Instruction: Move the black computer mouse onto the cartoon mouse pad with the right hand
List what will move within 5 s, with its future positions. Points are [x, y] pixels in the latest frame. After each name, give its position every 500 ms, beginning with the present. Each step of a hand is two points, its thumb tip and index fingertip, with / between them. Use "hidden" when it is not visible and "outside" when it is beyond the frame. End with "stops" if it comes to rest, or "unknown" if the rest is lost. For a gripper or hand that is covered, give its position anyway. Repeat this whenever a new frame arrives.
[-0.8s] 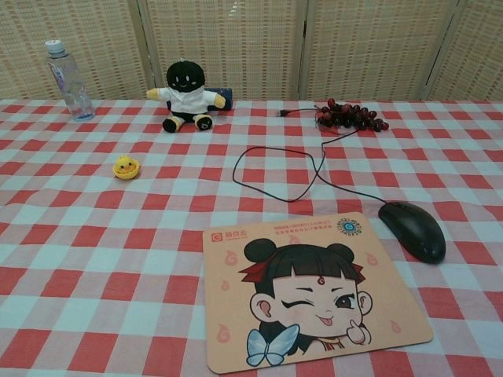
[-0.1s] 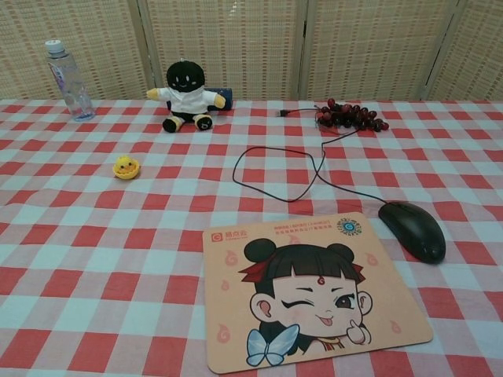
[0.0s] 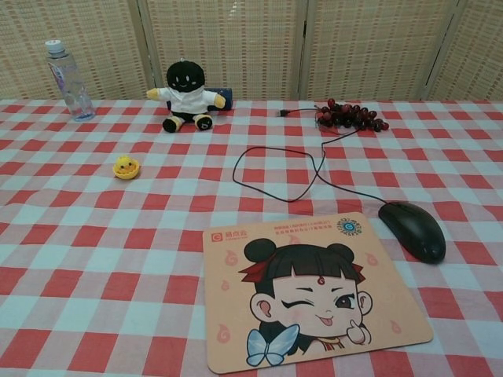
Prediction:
black computer mouse: [413, 231] [413, 231] [413, 231] [407, 233] [400, 233] stops
right robot hand: outside outside [501, 249]/[456, 233] [492, 253]/[440, 241] [484, 251]/[424, 238] [493, 222]/[417, 168] [464, 201]/[395, 159] [449, 219]/[383, 185] [441, 232]/[380, 204] [438, 238]/[379, 212] [432, 238]/[378, 213]

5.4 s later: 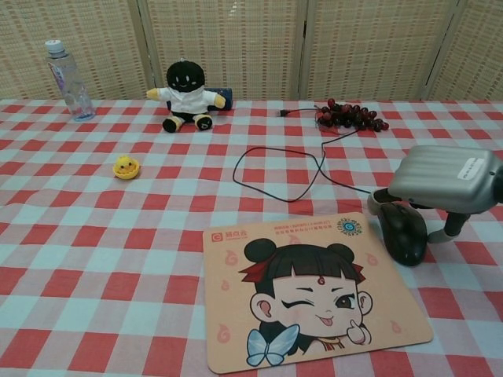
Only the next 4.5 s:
black computer mouse: [402, 233] [408, 234] [388, 221] [356, 248] [333, 266] [319, 270] [313, 270] stops
right robot hand: [427, 238]/[376, 214] [431, 240]/[385, 216] [413, 228]/[365, 203] [381, 249]/[330, 229] [356, 263]/[305, 247] [343, 263]/[280, 247] [355, 251]/[280, 230] [403, 223]/[341, 193] outside outside

